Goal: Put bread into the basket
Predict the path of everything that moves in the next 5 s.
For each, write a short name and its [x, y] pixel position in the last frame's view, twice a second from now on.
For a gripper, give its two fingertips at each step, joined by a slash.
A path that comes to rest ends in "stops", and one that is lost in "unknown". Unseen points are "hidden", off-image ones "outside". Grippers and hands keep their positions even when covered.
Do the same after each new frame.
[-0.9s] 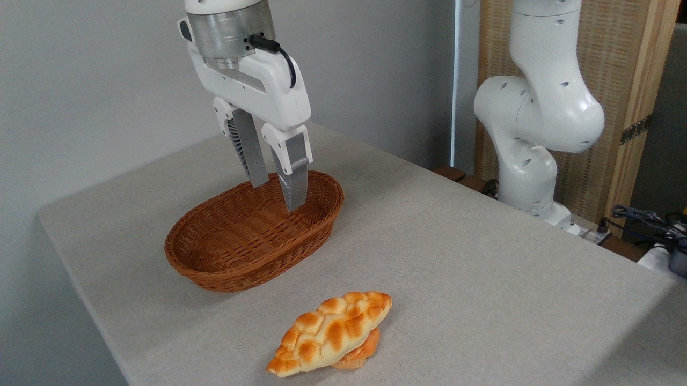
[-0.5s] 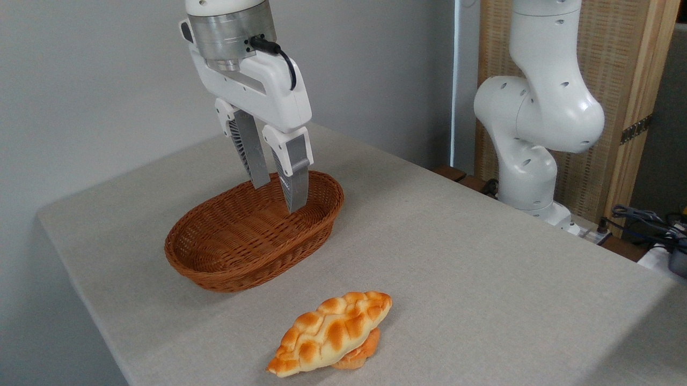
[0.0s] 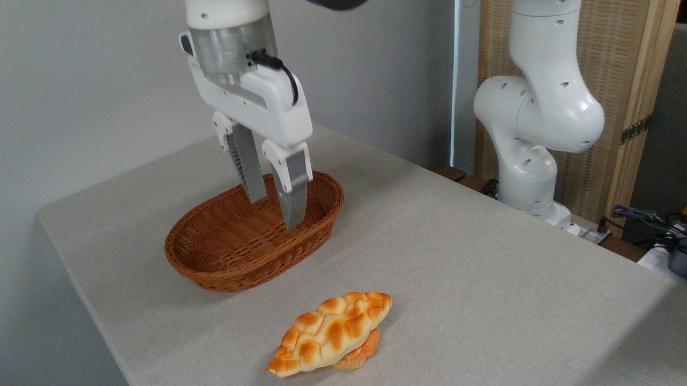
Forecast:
long braided bread loaf: [328, 333] [328, 333] [328, 333] [328, 333] [328, 333] [327, 335] [325, 336] [323, 338] [312, 315] [296, 286] [256, 231]
robot gripper: [259, 199]/[294, 226] [298, 251]/[328, 286] [328, 279]/[355, 317] [332, 294]/[359, 333] [330, 305]/[356, 345] [330, 311]/[353, 347] [330, 315]/[349, 346] [330, 320]/[346, 345] [320, 299]/[336, 323] [304, 271]/[320, 293] [260, 216]/[278, 235]

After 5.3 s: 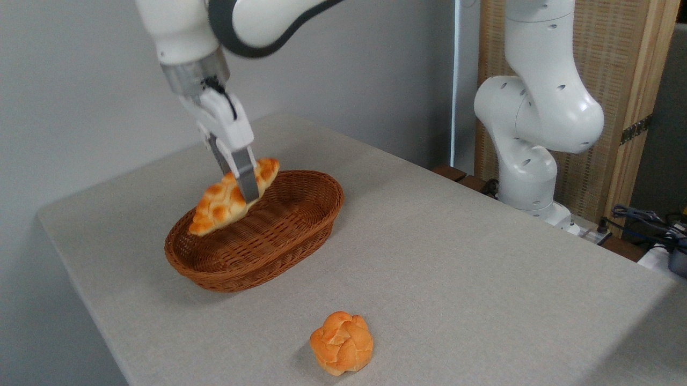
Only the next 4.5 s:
long braided bread loaf: [232, 197] [228, 220] [245, 242] stops
robot gripper: [234, 182]/[252, 200] [229, 207]/[247, 223] [228, 208]/[250, 227] [224, 204]/[250, 227] [249, 198]/[283, 227] [254, 192]/[286, 220] [257, 187]/[289, 215] [247, 183]/[283, 211] [244, 181]/[278, 209] [243, 180]/[275, 207]

